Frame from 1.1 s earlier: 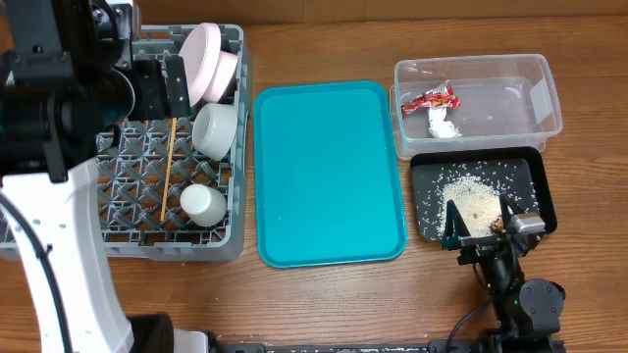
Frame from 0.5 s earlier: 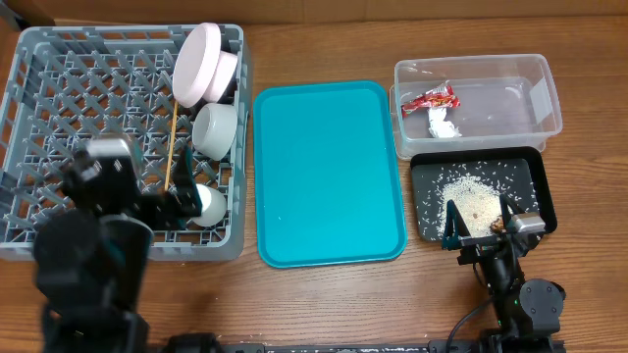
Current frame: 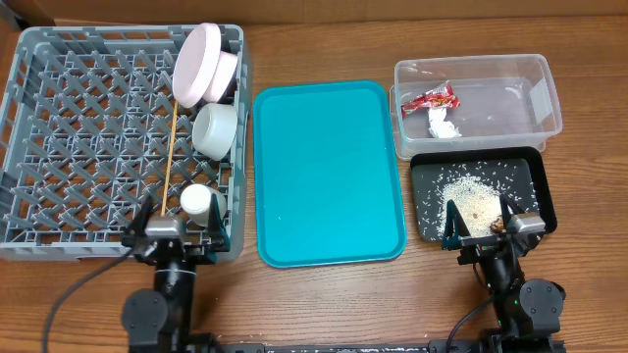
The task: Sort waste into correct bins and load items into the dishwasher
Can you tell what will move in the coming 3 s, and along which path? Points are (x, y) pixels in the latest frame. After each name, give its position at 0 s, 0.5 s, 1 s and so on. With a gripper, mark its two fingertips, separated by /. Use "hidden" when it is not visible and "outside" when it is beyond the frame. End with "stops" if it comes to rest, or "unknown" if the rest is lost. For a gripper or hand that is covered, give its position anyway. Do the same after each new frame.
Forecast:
robot's left gripper: (152, 196)/(211, 194) (170, 208)/(223, 206) stops

